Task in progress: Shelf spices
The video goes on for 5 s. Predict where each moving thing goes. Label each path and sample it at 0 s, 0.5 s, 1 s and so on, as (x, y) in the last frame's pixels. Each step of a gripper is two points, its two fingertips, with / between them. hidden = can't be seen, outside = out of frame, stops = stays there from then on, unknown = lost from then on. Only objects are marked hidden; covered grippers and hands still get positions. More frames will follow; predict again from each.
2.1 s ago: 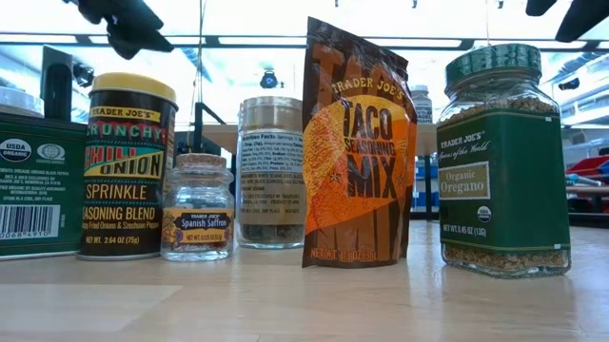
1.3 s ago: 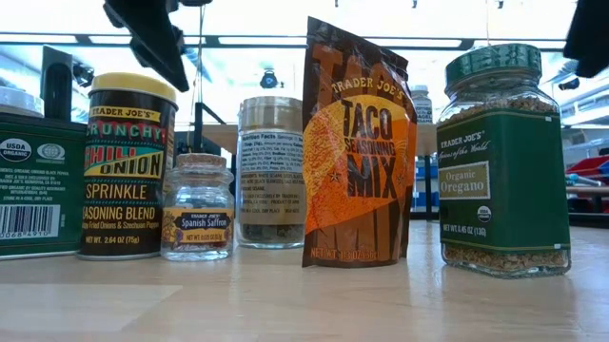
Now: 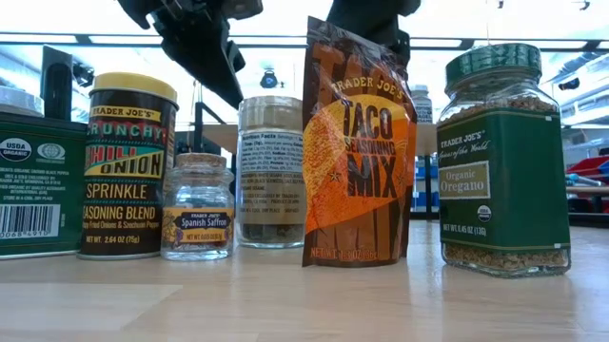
glass furikake seasoning jar: (272, 173) (272, 173) (273, 174) (275, 175) (281, 175) stops
robot's left gripper: (243, 109)/(242, 108) (251, 119)/(251, 119) (247, 138)/(247, 138) (231, 125)/(231, 125) (246, 132)/(246, 132) (246, 126)/(246, 126) (249, 120)/(248, 119) (280, 100)/(273, 88) (316, 68)/(309, 42) (321, 63)/(313, 37) (355, 8)/outside
robot's right gripper: (316, 61)/(317, 62) (299, 75)/(299, 76) (309, 120)/(309, 120) (320, 135)/(320, 135) (307, 108)/(307, 108) (323, 130)/(323, 130) (383, 106)/(383, 107) (377, 104)/(378, 105) (355, 89)/(361, 97) (360, 81)/(368, 95) (359, 78)/(367, 93)

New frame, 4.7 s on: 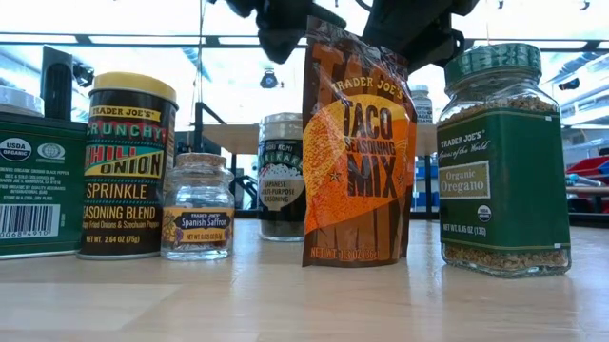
glass furikake seasoning jar: (285, 178) (285, 178) (285, 178) (285, 178) (285, 178) (285, 178) (287, 176) (287, 175) (274, 183) (269, 206) (277, 205)
brown taco seasoning packet: (358, 149) (358, 149) (358, 149) (358, 149) (362, 147) (365, 147) (366, 147) (367, 146) (365, 144) (365, 145) (373, 147)
robot's left gripper: (347, 25)/outside (356, 13)/outside (363, 104)/(367, 65) (371, 99)/(390, 34) (380, 82)/outside (331, 91)/(322, 57) (317, 100)/(290, 74) (316, 141)/(287, 138) (301, 143)/(275, 138) (303, 117)/(287, 112) (263, 122)/(258, 117)
robot's right gripper: (358, 79)/(367, 94) (366, 72)/(373, 88) (369, 62)/(376, 81) (373, 52)/(379, 72) (380, 43)/(385, 66) (382, 42)/(386, 65) (382, 42)/(387, 65) (390, 36)/(393, 61) (390, 36)/(393, 60) (381, 39)/(384, 61) (381, 39)/(385, 61)

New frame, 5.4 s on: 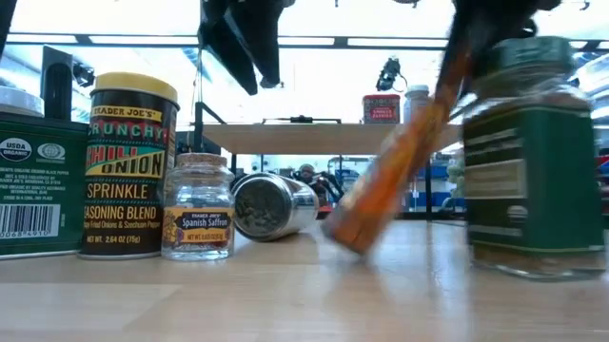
glass furikake seasoning jar: (275, 205) (266, 205) (275, 204) (307, 204) (309, 204) (336, 195) (377, 69) (360, 63) (327, 87) (325, 40) (311, 6)
brown taco seasoning packet: (405, 154) (350, 250) stops
green oregano jar: (532, 160) (554, 160) stops
robot's left gripper: (254, 94)/(276, 84) (270, 102)/(308, 85) (270, 152)/(322, 133) (276, 212)/(334, 201) (288, 220)/(341, 210) (325, 197)/(367, 186) (384, 64)/(427, 44) (324, 73)/(356, 76) (312, 89)/(340, 98) (318, 48)/(344, 53) outside
robot's right gripper: (448, 100)/(451, 108) (497, 32)/(502, 42) outside outside outside outside outside outside outside outside outside

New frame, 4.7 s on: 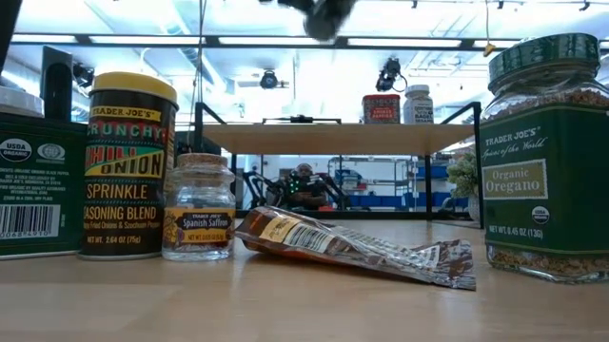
glass furikake seasoning jar: (329, 10) (299, 3) (308, 65) (321, 77) (330, 88) (331, 94) (331, 94) (329, 94) stops
robot's left gripper: (317, 9)/(343, 8) (291, 1)/outside (301, 69)/(327, 58) (316, 89)/(344, 83) (319, 105)/(349, 100) (318, 108)/(349, 103) (317, 108)/(350, 102) (318, 109)/(351, 102) (314, 108)/(356, 102) (300, 105)/(344, 102) (299, 91)/(348, 81)

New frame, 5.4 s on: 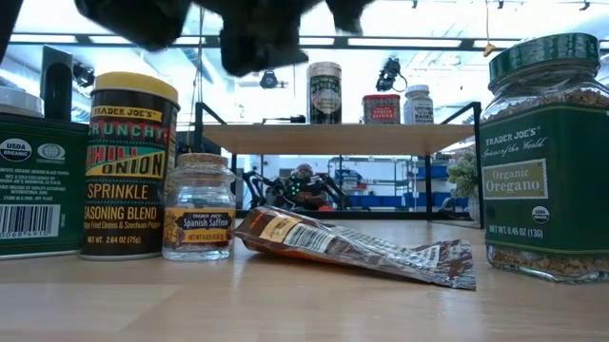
robot's left gripper: (308, 53)/(360, 26) (336, 32)/outside (252, 55)/(276, 34) (194, 68)/(215, 59) (149, 85)/(163, 73) (139, 82)/(148, 73) (138, 83)/(146, 76) stops
robot's right gripper: outside outside outside/(607, 13) outside outside (291, 25)/(291, 25) (298, 101)/(298, 101) (315, 125)/(315, 125) (315, 134)/(315, 134) (306, 127)/(306, 127) (305, 87)/(305, 87)

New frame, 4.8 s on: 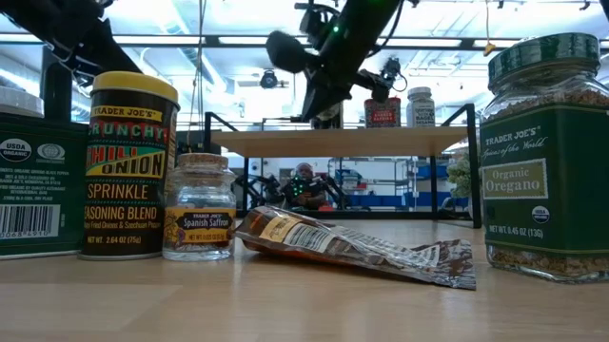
robot's right gripper: (304, 116)/(304, 116) (318, 43)/(318, 43) (325, 62)/(325, 62) (327, 70)/(327, 70) (330, 76)/(330, 76) (329, 78)/(329, 78) (319, 67)/(319, 67) (306, 48)/(306, 48) (308, 65)/(308, 65) (320, 85)/(320, 85) (320, 92)/(320, 92)

